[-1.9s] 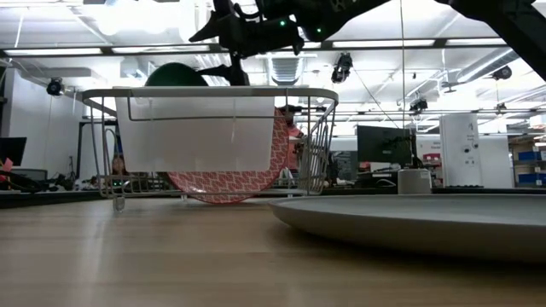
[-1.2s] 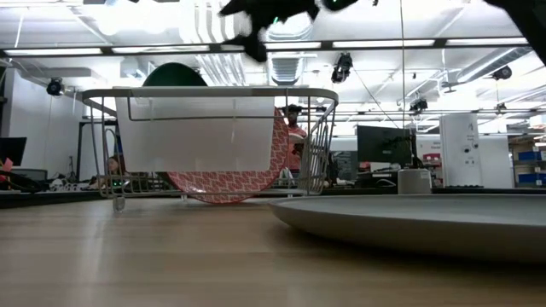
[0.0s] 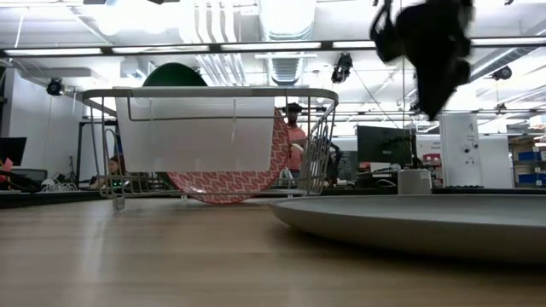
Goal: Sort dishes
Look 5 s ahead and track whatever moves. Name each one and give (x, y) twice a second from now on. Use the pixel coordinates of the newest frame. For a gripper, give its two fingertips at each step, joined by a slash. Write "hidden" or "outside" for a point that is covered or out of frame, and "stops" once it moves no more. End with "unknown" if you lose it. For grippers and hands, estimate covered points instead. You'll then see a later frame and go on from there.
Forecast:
large grey plate: (478, 223) (478, 223) (474, 225) (460, 227) (439, 209) hidden hidden hidden hidden (268, 26) (256, 61)
robot's left gripper: outside/(161, 2) (177, 2)/(174, 4) outside outside outside outside outside outside outside stops
robot's right gripper: (423, 111)/(430, 122) (483, 153)/(504, 163) (499, 198)/(524, 204) (494, 219)/(504, 219) (487, 158)/(487, 158) (441, 30)/(441, 30) outside outside outside outside outside

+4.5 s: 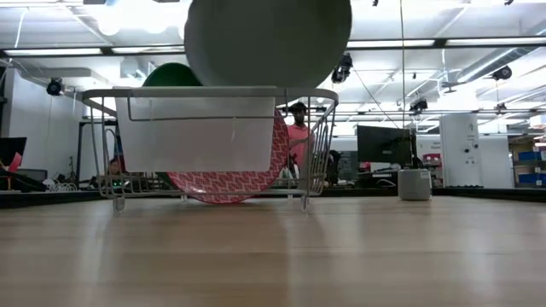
large grey plate: (268, 26) (256, 61) (247, 92) (246, 100) (246, 105) (233, 123) (229, 128) stops
robot's right gripper: outside outside (287, 20)/(287, 20) (285, 23)/(285, 23) (285, 31)/(285, 31) (283, 37)/(287, 27) (282, 33)/(290, 18) (307, 10)/(320, 6) (255, 15)/(259, 20) (248, 49)/(251, 53) (248, 59)/(254, 65)

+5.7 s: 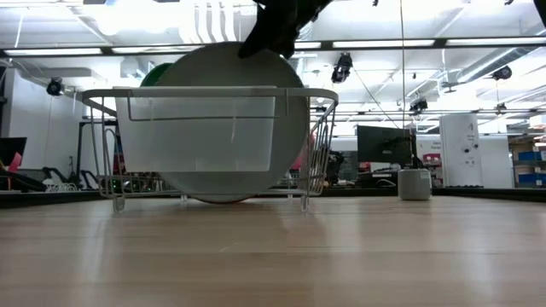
large grey plate: (227, 121) (223, 113) (223, 116) (225, 122) (227, 126) (224, 118) (217, 107) (214, 101) (213, 100) (214, 101) (196, 53)
wire dish rack with white caddy: (211, 143) (211, 143) (211, 143) (211, 143) (211, 143) (211, 143) (211, 143) (211, 143) (211, 143) (211, 143) (196, 142)
robot's right gripper: (240, 54)/(243, 60) (238, 43)/(239, 49) (252, 38)/(255, 44) (259, 18)/(261, 28) (254, 55)/(260, 59) (240, 49)/(243, 57) (251, 36)/(253, 45) (272, 16)/(274, 29) (263, 16)/(267, 28) (237, 43)/(243, 49) (234, 10)/(234, 11)

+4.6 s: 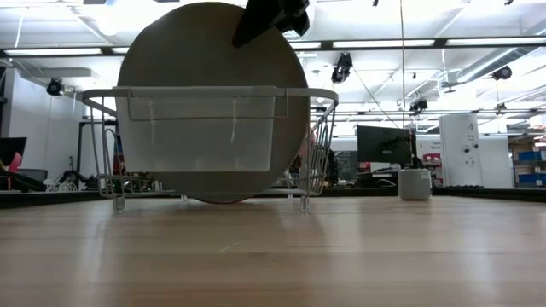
large grey plate: (214, 101) (192, 41) (215, 13) (237, 2) hidden hidden hidden hidden hidden hidden hidden
wire dish rack with white caddy: (211, 143) (193, 142) stops
robot's right gripper: (236, 43)/(240, 46) outside outside outside outside outside outside outside outside outside outside

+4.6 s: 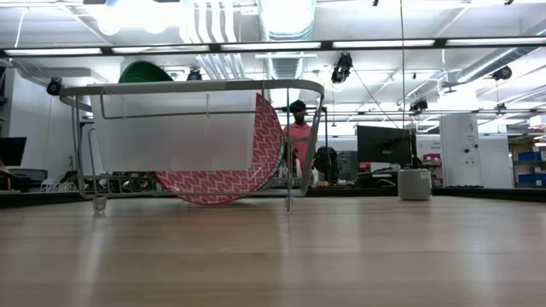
large grey plate: hidden hidden (247, 0) hidden hidden (235, 0) (250, 0) (271, 3) (294, 14) (310, 40) (314, 68)
robot's right gripper: outside outside outside outside outside outside outside outside outside (337, 19)/(337, 19) (340, 37)/(341, 37)

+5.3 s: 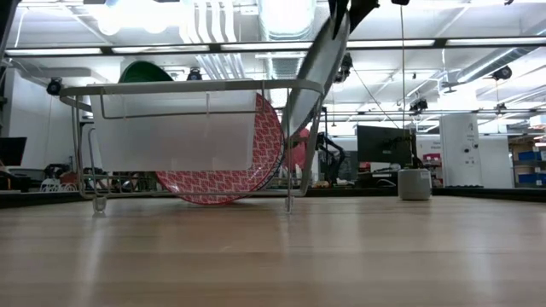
large grey plate: (316, 77) (305, 106) (300, 118) stops
robot's left gripper: outside outside outside outside outside outside outside outside (199, 1)/outside (184, 13)/(177, 8) (142, 62)/(147, 65)
robot's right gripper: (334, 40)/(342, 41) (326, 37)/(344, 40) (334, 28)/(353, 32) outside outside outside outside outside (432, 35)/(432, 35) (456, 15)/(456, 15) (457, 17)/(457, 17)

